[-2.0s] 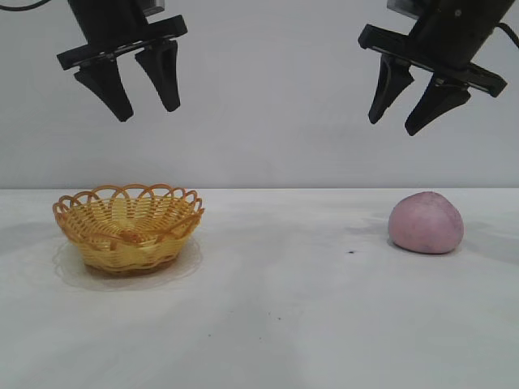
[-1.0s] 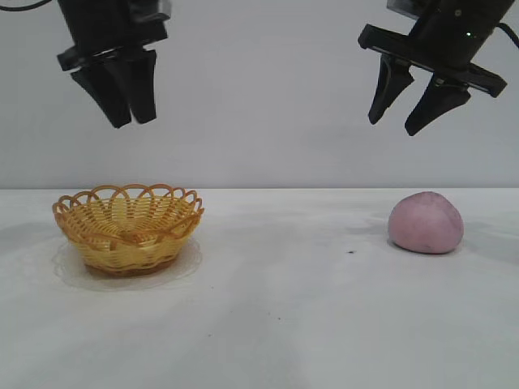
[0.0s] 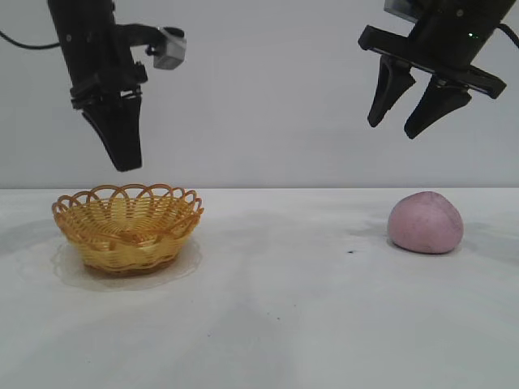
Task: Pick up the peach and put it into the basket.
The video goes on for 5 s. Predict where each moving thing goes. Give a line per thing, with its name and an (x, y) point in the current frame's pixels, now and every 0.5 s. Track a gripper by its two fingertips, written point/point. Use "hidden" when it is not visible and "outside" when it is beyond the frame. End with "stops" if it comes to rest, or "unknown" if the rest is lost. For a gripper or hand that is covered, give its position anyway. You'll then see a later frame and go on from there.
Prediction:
yellow wicker basket: (128, 228) (128, 226) (150, 227) (216, 165) (262, 190) (277, 213) (274, 217) (272, 223) stops
robot's left gripper: (130, 173)/(133, 175) (135, 208)/(138, 212) (123, 214)/(123, 214) (153, 159)/(153, 159) (191, 185)/(191, 185) (209, 220)/(209, 220) (206, 225)/(206, 225) (177, 242)/(212, 223) (127, 127)/(154, 122) outside outside

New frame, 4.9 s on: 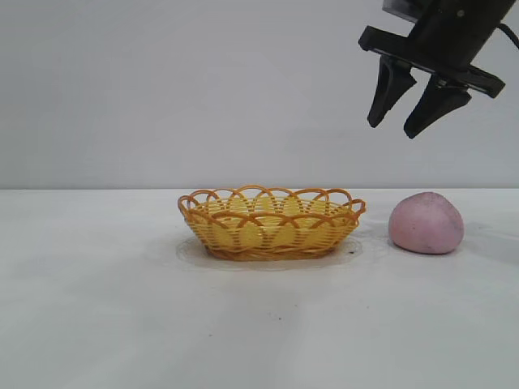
pink peach: (426, 224) (426, 224) (426, 224) (426, 224) (426, 224) (426, 224) (426, 224) (426, 224) (427, 224) (430, 225) (384, 207)
robot's right gripper: (376, 131)/(398, 138) (376, 131)/(398, 138) (375, 132)/(398, 139) (376, 132)/(399, 140) (377, 134)/(399, 141) (389, 116)/(411, 122) (434, 120)/(454, 125) (424, 145)/(447, 150) (427, 181)/(451, 183) (421, 220)/(442, 221) (419, 168)/(419, 168)

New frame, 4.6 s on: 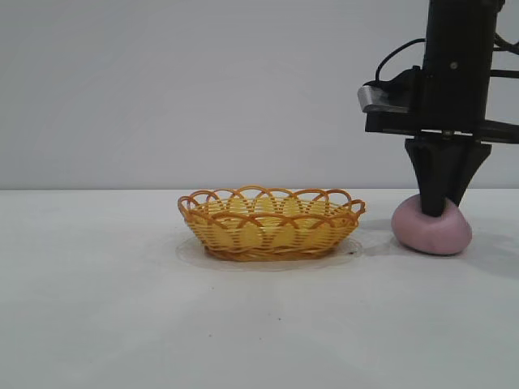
pink peach: (431, 225) (365, 201) (300, 176) (277, 197) (270, 211) stops
robot's right gripper: (434, 220)/(440, 220) (395, 133)/(395, 133) (289, 127)/(289, 127) (276, 186)/(280, 186) (266, 184)/(295, 185) (373, 134)/(402, 134) (470, 89)/(502, 88) (506, 3)/outside outside stops

